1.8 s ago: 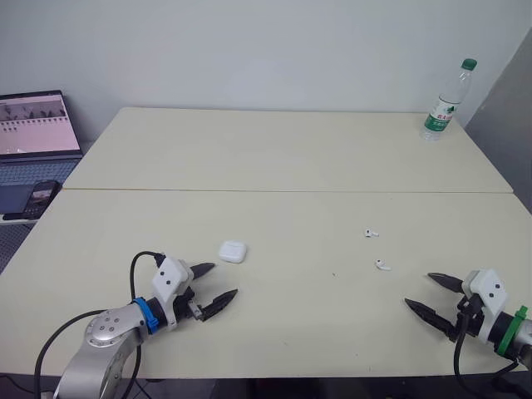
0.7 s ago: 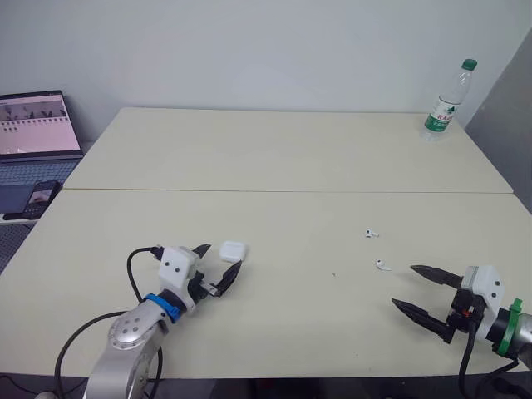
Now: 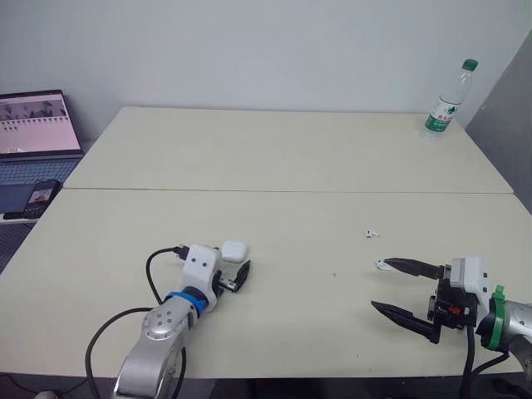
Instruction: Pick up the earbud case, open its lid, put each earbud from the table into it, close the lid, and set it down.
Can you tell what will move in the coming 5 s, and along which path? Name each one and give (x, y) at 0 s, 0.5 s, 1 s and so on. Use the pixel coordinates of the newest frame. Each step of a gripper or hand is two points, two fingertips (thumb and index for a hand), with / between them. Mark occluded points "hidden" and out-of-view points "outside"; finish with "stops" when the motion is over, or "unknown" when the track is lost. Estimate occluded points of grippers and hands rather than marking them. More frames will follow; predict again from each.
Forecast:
white earbud case: (233, 252) (230, 251) (269, 224) (293, 225) (303, 226) (312, 223) (322, 237) (324, 252) (321, 252) (317, 252) (313, 254)
left gripper: (218, 248)/(250, 260) (219, 249)/(244, 256) (258, 218)/(282, 234) (285, 216)/(305, 240) (295, 214)/(314, 241) (287, 213)/(308, 242) (284, 219)/(302, 252) (289, 228)/(301, 261) (294, 233)/(302, 262) (299, 239)/(303, 263) (305, 244)/(308, 265)
right gripper: (383, 260)/(371, 302) (384, 263)/(371, 303) (365, 224)/(347, 244) (313, 224)/(304, 230) (296, 224)/(292, 224) (307, 223)/(304, 223) (320, 233)/(313, 241) (324, 244)/(316, 261) (319, 244)/(313, 262) (314, 243)/(309, 262) (309, 245)/(306, 264)
human hand: outside outside outside outside outside (3, 204)/(2, 193) (4, 204)/(2, 192) (11, 197)/(11, 185) (29, 181)/(34, 169) (44, 169)/(54, 156) (47, 169)/(58, 156)

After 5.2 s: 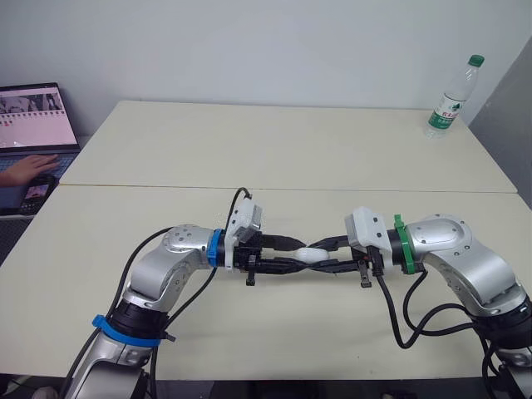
white earbud case: (312, 255) (313, 254) (313, 255) (314, 256) (318, 273) hidden (369, 254) (368, 253) (362, 255) (334, 262) (327, 263)
left gripper: (308, 246)/(310, 265) (306, 247)/(308, 264) (306, 245)/(308, 269) (304, 247)/(307, 267) (304, 250)/(305, 260) (304, 252)/(305, 256) (300, 256)/(300, 259) (293, 258)/(293, 260) (287, 256)/(287, 258) (277, 256)/(277, 258) (281, 259)/(281, 262)
right gripper: (307, 247)/(305, 267) (308, 246)/(306, 266) (309, 246)/(307, 266) (310, 247)/(307, 266) (310, 243)/(309, 273) (315, 241)/(315, 279) (348, 237)/(343, 271) (371, 236)/(360, 267) (362, 240)/(354, 269) (324, 253)/(340, 273) (328, 248)/(340, 270)
human hand: (47, 169)/(58, 155) (47, 169)/(57, 156) (49, 171)/(59, 159) (51, 170)/(61, 156) (33, 173)/(39, 157) (44, 180)/(52, 164) (55, 192)/(66, 177) (52, 198)/(63, 184) (52, 198)/(63, 185) (54, 175)/(62, 163) (56, 176)/(64, 162)

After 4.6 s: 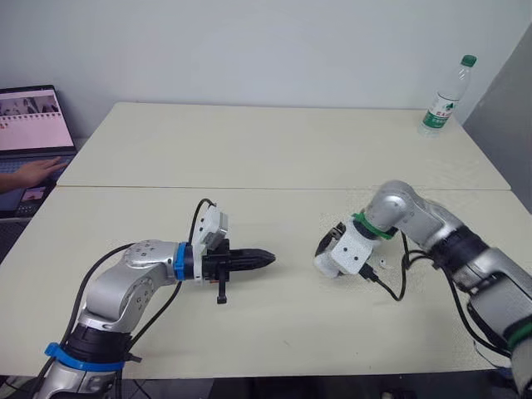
white earbud case: (327, 263) (327, 263) (326, 263) (325, 262) (314, 259) (300, 255) (305, 257) (310, 259) (311, 258) (313, 257) (321, 244)
left gripper: (275, 256)/(275, 259) (282, 260)/(282, 263) (290, 264)/(290, 267) (288, 260)/(293, 271) (274, 252)/(286, 275) (271, 253)/(286, 275) (286, 253)/(304, 271) (301, 252)/(322, 268) (303, 252)/(323, 266) (305, 252)/(324, 264) (314, 238)/(334, 254)
right gripper: (315, 256)/(337, 273) (331, 246)/(341, 269) (347, 236)/(346, 264) (356, 231)/(346, 263) (339, 230)/(328, 261) (329, 227)/(318, 258) (360, 235)/(345, 264) (391, 243)/(372, 271) (394, 245)/(373, 273) (397, 248)/(375, 275) (378, 239)/(361, 255)
human hand: (55, 170)/(61, 157) (56, 177)/(64, 163) (57, 185)/(67, 169) (58, 190)/(69, 173) outside outside outside outside outside outside outside

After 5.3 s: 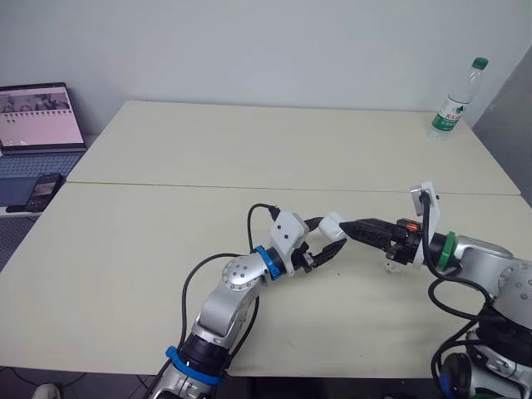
white earbud case: (333, 227) (338, 222) (347, 221) (351, 247) (351, 265) (349, 267) (346, 262) (343, 261) (343, 259) (338, 258) (338, 257)
left gripper: (326, 218)/(347, 239) (330, 210)/(348, 236) (328, 220)/(348, 250) (328, 235)/(340, 267) (329, 250)/(333, 271) (328, 263)/(329, 266) (331, 256)/(333, 269) (332, 259)/(338, 271) (332, 259)/(338, 271) (327, 256)/(333, 268) (327, 255)/(333, 268)
right gripper: (347, 223)/(338, 224) (332, 222)/(327, 222) (344, 221)/(339, 221) (352, 241)/(346, 251) (353, 256)/(346, 272) (351, 258)/(345, 274) (348, 253)/(342, 269) (346, 252)/(339, 269) (346, 247)/(339, 275) (348, 235)/(345, 264) (347, 232)/(340, 259)

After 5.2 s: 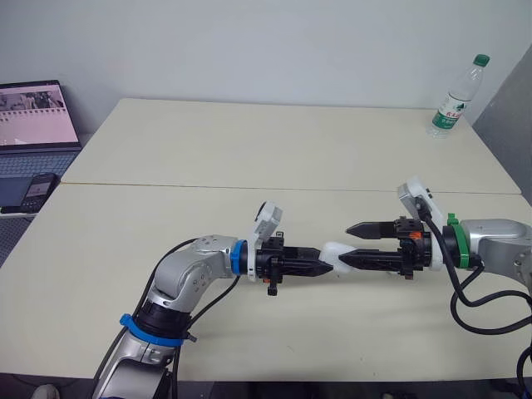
white earbud case: (338, 257) (338, 254) (325, 249) (306, 248) (305, 251) (305, 252) (306, 248) (307, 224) (308, 191) (313, 183) (313, 182)
white earbud: (392, 270) (392, 270) (392, 270) (391, 268) (389, 267) (389, 267) (380, 254) (364, 211) (340, 168) (320, 170) (313, 173)
left gripper: (327, 255)/(333, 268) (327, 255)/(332, 268) (316, 252)/(321, 263) (297, 252)/(304, 263) (295, 254)/(302, 267) (295, 255)/(302, 267) (297, 251)/(304, 263) (299, 229)/(308, 238) (303, 197)/(313, 202) (307, 190)/(319, 194) (307, 190)/(318, 194)
right gripper: (346, 230)/(338, 257) (355, 214)/(344, 235) (386, 219)/(372, 239) (394, 260)/(387, 290) (398, 252)/(395, 284) (390, 259)/(388, 274) (379, 250)/(377, 257) (361, 209)/(359, 215) (338, 165)/(333, 170) (319, 167)/(313, 170) (313, 172)/(307, 175)

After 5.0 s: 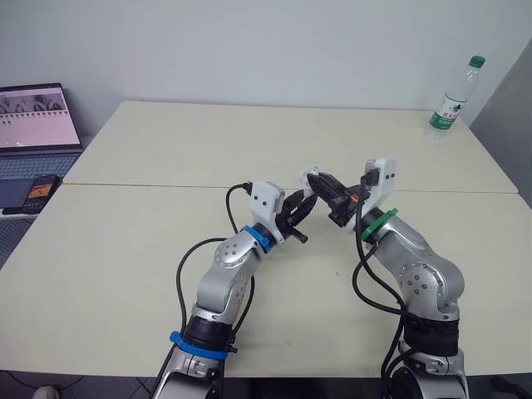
white earbud case: (313, 182) (315, 183) (315, 183) (318, 184) (324, 191) (324, 193) (324, 192) (315, 206) (302, 224) (298, 227) (297, 226)
white earbud: (313, 173) (314, 176) (314, 178) (319, 179) (325, 186) (326, 188) (327, 190) (320, 204) (307, 223) (303, 225) (302, 224)
left gripper: (307, 190)/(318, 194) (308, 191)/(319, 195) (308, 191)/(319, 195) (310, 191)/(321, 196) (316, 198)/(326, 206) (317, 199)/(327, 207) (317, 199)/(327, 206) (307, 211)/(317, 220) (294, 229)/(304, 238) (291, 233)/(301, 241) (290, 232)/(300, 240)
right gripper: (313, 172)/(307, 175) (314, 172)/(304, 176) (324, 170)/(297, 177) (335, 166)/(308, 175) (339, 180)/(322, 206) (329, 185)/(316, 214) (329, 184)/(316, 214) (347, 200)/(338, 230) (373, 221)/(368, 250) (376, 219)/(375, 242) (375, 229)/(374, 234)

